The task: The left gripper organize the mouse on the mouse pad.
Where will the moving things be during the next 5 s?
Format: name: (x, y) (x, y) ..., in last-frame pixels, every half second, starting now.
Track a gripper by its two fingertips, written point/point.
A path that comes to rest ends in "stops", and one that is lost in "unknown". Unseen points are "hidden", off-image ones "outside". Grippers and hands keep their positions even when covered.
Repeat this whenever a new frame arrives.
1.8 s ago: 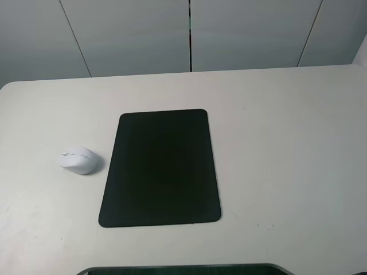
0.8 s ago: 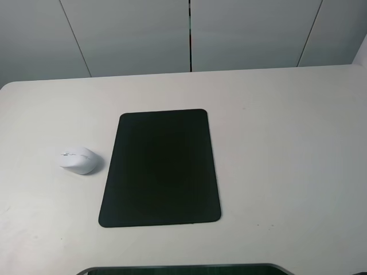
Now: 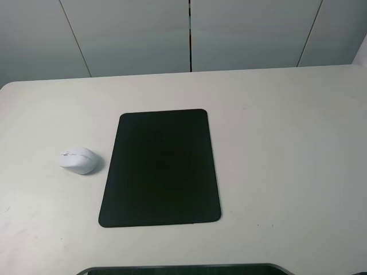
left gripper: outside outside outside outside (0, 146)/(14, 113) (16, 155)/(47, 123) (31, 164)/(63, 132) (45, 170)/(73, 138) (58, 170)/(82, 140) (63, 173)/(86, 143) (67, 176)/(90, 147)

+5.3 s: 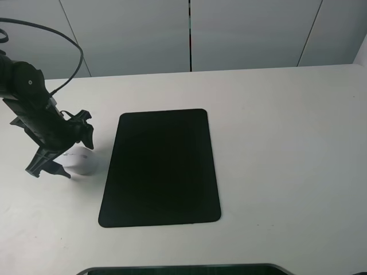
white computer mouse: (79, 160) (79, 160) (79, 160) (79, 160) (82, 153) (88, 139) (96, 126) (116, 121) (143, 131) (151, 138) (153, 139)
left gripper: (70, 177)/(93, 149) (73, 178)/(95, 149) (73, 178)/(95, 150) (74, 174)/(94, 151) (76, 164)/(97, 147) (79, 147)/(103, 137) (84, 131)/(112, 128) (103, 126)/(131, 124) (130, 136)/(157, 135) (137, 143)/(164, 142) (139, 145)/(166, 144)

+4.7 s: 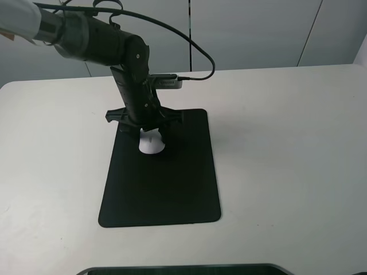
left gripper: (138, 143)/(165, 143) (140, 145)/(166, 145) (138, 146)/(169, 145) (136, 145)/(170, 144) (126, 139)/(165, 141) (102, 107)/(140, 120) (56, 81)/(101, 94) (30, 67)/(79, 79) outside outside outside

